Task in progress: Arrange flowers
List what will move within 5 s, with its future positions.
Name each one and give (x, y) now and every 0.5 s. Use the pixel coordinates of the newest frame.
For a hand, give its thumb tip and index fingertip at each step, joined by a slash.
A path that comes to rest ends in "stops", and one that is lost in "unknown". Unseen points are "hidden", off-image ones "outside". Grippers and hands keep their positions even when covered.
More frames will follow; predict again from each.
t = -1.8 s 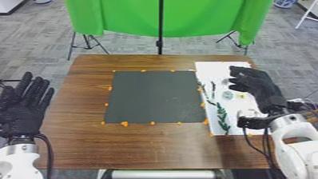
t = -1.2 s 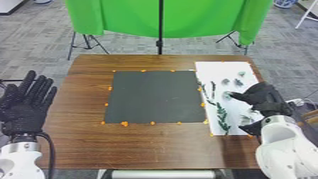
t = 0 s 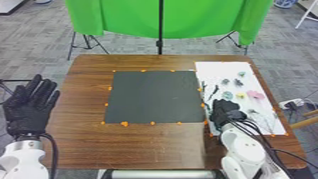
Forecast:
bushy green leaf sprig: (216, 116) (194, 115) (173, 113) (152, 111) (142, 114) (140, 116) (139, 115) (136, 113) (134, 111) (129, 111) (128, 111)
left hand: (20, 87)/(38, 76) (17, 87)/(36, 76) (15, 88)/(34, 77) (12, 89)/(31, 78) (15, 89)/(35, 78) (10, 88)/(30, 76) (17, 87)/(36, 76) (27, 85)/(46, 75) (36, 84)/(55, 74) (37, 84)/(55, 75) (22, 88)/(44, 77)
right hand: (211, 118)/(215, 108) (189, 113)/(192, 104) (167, 107)/(170, 100) (145, 102)/(148, 95) (138, 106)/(143, 100) (148, 97)/(156, 92) (144, 102)/(150, 100) (136, 111)/(136, 112) (127, 120)/(123, 125) (123, 121)/(118, 128) (165, 111)/(156, 110)

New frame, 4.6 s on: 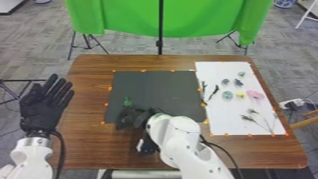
thin branching stem with buds: (260, 121) hidden hidden (260, 121) (259, 119) (235, 103) (183, 103) (158, 110) (155, 110) (152, 110) (151, 110)
left hand: (36, 84)/(55, 75) (19, 89)/(42, 77) (5, 94)/(31, 79) (5, 95)/(29, 81) (7, 96)/(30, 82) (10, 95)/(32, 82) (18, 91)/(40, 79) (25, 88)/(46, 77) (29, 88)/(50, 77) (33, 87)/(53, 76) (27, 90)/(48, 78)
right hand: (122, 120)/(117, 128) (176, 108)/(166, 105) (224, 102)/(211, 91) (252, 116)/(245, 112) (263, 121)/(261, 118) (240, 109)/(237, 104) (188, 109)/(185, 103) (160, 113)/(158, 106) (154, 112)/(152, 105) (148, 112)/(146, 103) (188, 95)/(193, 89)

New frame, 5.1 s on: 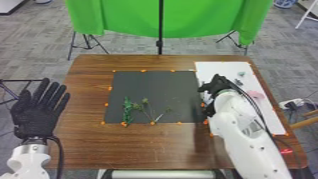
forked dark green sprig: (209, 93) (209, 93) (209, 94) (210, 94) (195, 99) (195, 100) (194, 101) (189, 104) (182, 108) (179, 109) (179, 109)
right hand: (198, 91)/(205, 86) (196, 95)/(205, 89) (198, 98)/(206, 91) (202, 98)/(207, 92) (186, 104)/(191, 97) (189, 106)/(195, 98) (187, 107)/(192, 100) (180, 111)/(185, 103) (175, 114)/(180, 106) (174, 115)/(180, 107) (180, 110)/(187, 102)

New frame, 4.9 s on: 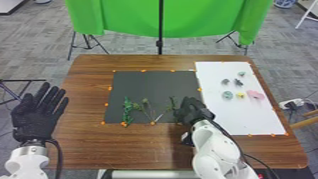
round light blue flower: (227, 95) hidden hidden hidden hidden hidden hidden hidden (121, 107) stops
left hand: (28, 94)/(47, 84) (28, 94)/(46, 84) (27, 95)/(46, 84) (28, 95)/(46, 84) (29, 93)/(47, 82) (30, 90)/(49, 80) (32, 88)/(50, 78) (30, 88)/(48, 78) (27, 90)/(46, 79) (22, 93)/(41, 82) (21, 93)/(40, 82)
right hand: (174, 114)/(181, 106) (205, 91)/(213, 85) (222, 97)/(229, 91) (220, 95)/(226, 91) (192, 98)/(195, 93) (158, 102)/(157, 95) (124, 106)/(120, 98) (125, 96)/(122, 85) (152, 85)/(152, 72) (231, 83)/(236, 73) (237, 93)/(241, 86)

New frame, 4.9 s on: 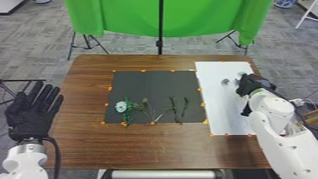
pink flower: hidden hidden hidden (255, 95) (255, 95) (255, 95) (255, 95) (255, 95) (255, 95) (252, 95) (199, 91)
left hand: (21, 93)/(40, 82) (21, 93)/(40, 83) (20, 94)/(39, 84) (27, 93)/(45, 82) (28, 93)/(46, 82) (25, 93)/(44, 82) (23, 93)/(42, 82) (21, 95)/(40, 84) (22, 96)/(40, 85) (23, 97)/(42, 86) (29, 94)/(47, 84)
right hand: (237, 92)/(240, 85) (238, 96)/(241, 91) (221, 90)/(224, 84) (157, 85)/(157, 78) (143, 80)/(142, 72) (162, 75)/(162, 65) (181, 70)/(182, 58) (247, 88)/(252, 77) (254, 100)/(252, 94) (254, 96)/(256, 92) (203, 93)/(203, 87)

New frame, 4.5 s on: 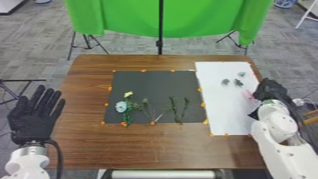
pink flower: (252, 95) (199, 91) (146, 88) (143, 93) (141, 99) (143, 101) stops
small grey-green flower: (226, 82) (226, 82) (226, 82) (226, 82) (226, 82) (226, 82) (226, 82) (226, 82) (226, 82) (222, 83) (204, 76)
left hand: (23, 97)/(42, 86) (29, 94)/(47, 84) (35, 91)/(53, 82) (35, 90)/(53, 81) (35, 89)/(53, 80) (34, 89)/(53, 80) (33, 90)/(51, 81) (31, 93)/(49, 83) stops
right hand: (254, 96)/(256, 92) (203, 93)/(203, 87) (152, 89)/(150, 82) (148, 95)/(146, 87) (145, 102)/(142, 92) (152, 96)/(149, 85) (178, 83)/(176, 71) (226, 83)/(228, 73) (226, 85)/(226, 76) (222, 85)/(223, 79) (206, 79)/(206, 73)

